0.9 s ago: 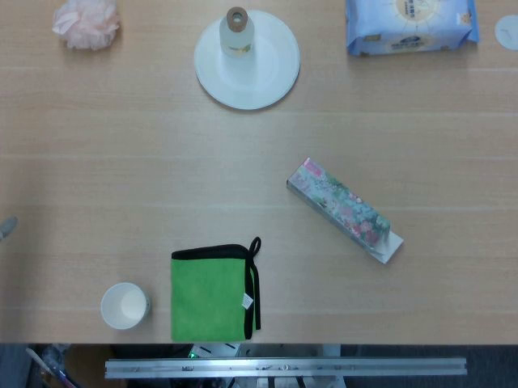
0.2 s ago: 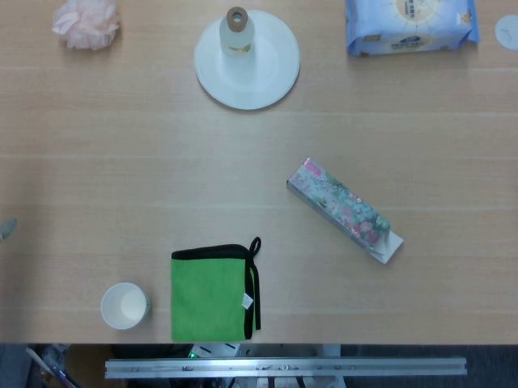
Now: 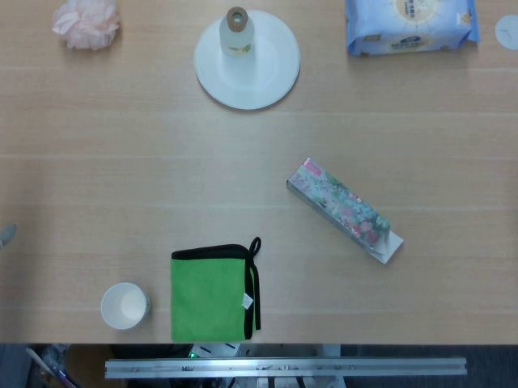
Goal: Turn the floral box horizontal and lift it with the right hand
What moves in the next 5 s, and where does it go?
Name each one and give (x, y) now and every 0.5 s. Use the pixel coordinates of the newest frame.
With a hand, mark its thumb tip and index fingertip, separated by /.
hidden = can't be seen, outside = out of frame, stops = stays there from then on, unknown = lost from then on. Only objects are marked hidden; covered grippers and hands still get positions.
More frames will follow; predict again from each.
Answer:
floral cardboard box: (342, 208) (342, 208) (342, 208) (342, 208) (342, 208) (342, 208) (342, 208) (342, 208) (345, 202) (352, 194) (355, 192)
left robot hand: (13, 227)/(0, 196) (16, 227)/(0, 196) (13, 228)/(0, 197) (9, 230)/(0, 200) (6, 232)/(0, 201) (4, 234)/(0, 203) (2, 235)/(0, 205) stops
right robot hand: outside outside (475, 215)/(474, 202) (409, 245)/(404, 217) (375, 280)/(363, 254) (372, 285)/(359, 258) (369, 288)/(356, 262) (371, 287)/(357, 261) (382, 281)/(369, 255) (402, 268)/(391, 240) (409, 255)/(400, 226)

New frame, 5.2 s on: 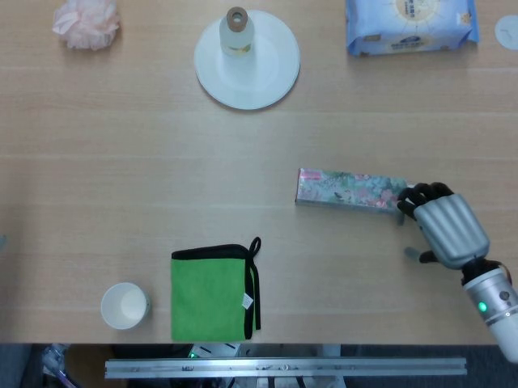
floral cardboard box: (355, 192) (355, 192) (355, 192) (355, 192) (356, 193) (358, 195) (354, 186) (350, 163) (349, 155) (348, 155) (343, 165)
floral tube with white cap: hidden hidden hidden hidden hidden hidden hidden hidden (398, 178) (423, 188) (439, 195)
right robot hand: (407, 251)/(400, 222) (382, 231)/(366, 186) (364, 224)/(351, 168) (353, 216)/(345, 161) (347, 219)/(338, 168) (347, 213)/(342, 174) (343, 205)/(342, 166) (343, 182)/(346, 142) (344, 175)/(348, 134) (343, 174)/(347, 134) (340, 183)/(340, 137)

